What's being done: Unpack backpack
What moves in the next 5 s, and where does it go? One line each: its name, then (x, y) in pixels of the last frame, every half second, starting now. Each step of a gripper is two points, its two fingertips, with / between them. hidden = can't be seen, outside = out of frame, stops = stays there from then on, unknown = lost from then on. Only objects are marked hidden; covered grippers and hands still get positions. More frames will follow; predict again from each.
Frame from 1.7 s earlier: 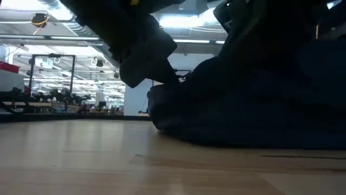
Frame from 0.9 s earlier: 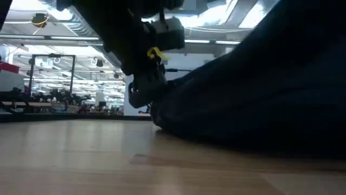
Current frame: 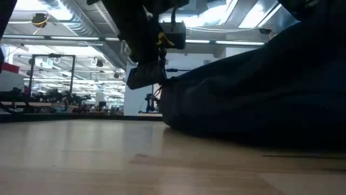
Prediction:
dark blue backpack: (271, 89) (272, 90) (273, 91) (272, 91) (271, 86) (260, 73) (247, 75) (240, 86) (236, 93) (232, 91) (231, 91)
left gripper: (161, 82)/(164, 81) (165, 79)/(169, 78) (168, 75)/(174, 74) (153, 85)/(158, 84) (152, 85)/(156, 85) (156, 85)/(160, 84) (159, 77)/(163, 76) (161, 59)/(165, 58) (158, 44)/(162, 42) (129, 69)/(134, 67) (120, 83)/(124, 82)
right gripper: (307, 27)/(311, 25) (315, 23)/(320, 21) (324, 20)/(328, 18) (333, 19)/(338, 17) (308, 17)/(312, 15) outside outside (173, 25)/(176, 27) outside outside outside

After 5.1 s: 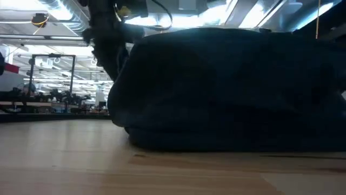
left gripper: (119, 86)/(123, 84) (145, 58)/(150, 56) (169, 14)/(171, 11) (170, 12)/(170, 3) outside outside outside outside outside outside (77, 11)/(77, 8)
right gripper: outside (222, 14)/(225, 19) (209, 3)/(212, 6) (200, 5)/(199, 16) (200, 3)/(200, 11) (202, 0)/(204, 3) outside outside outside outside (294, 4)/(294, 7)

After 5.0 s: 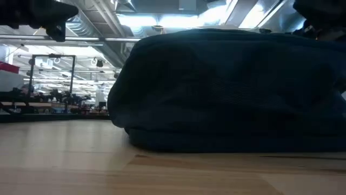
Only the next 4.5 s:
left gripper: (77, 11)/(77, 8) (79, 16)/(78, 13) (80, 22)/(80, 20) (84, 31)/(83, 28) (88, 39)/(88, 37) (91, 44)/(90, 42) stops
right gripper: (294, 4)/(294, 7) (302, 3)/(303, 6) (297, 9)/(297, 12) (292, 17)/(292, 20) (286, 24)/(286, 27) (283, 29)/(283, 32) stops

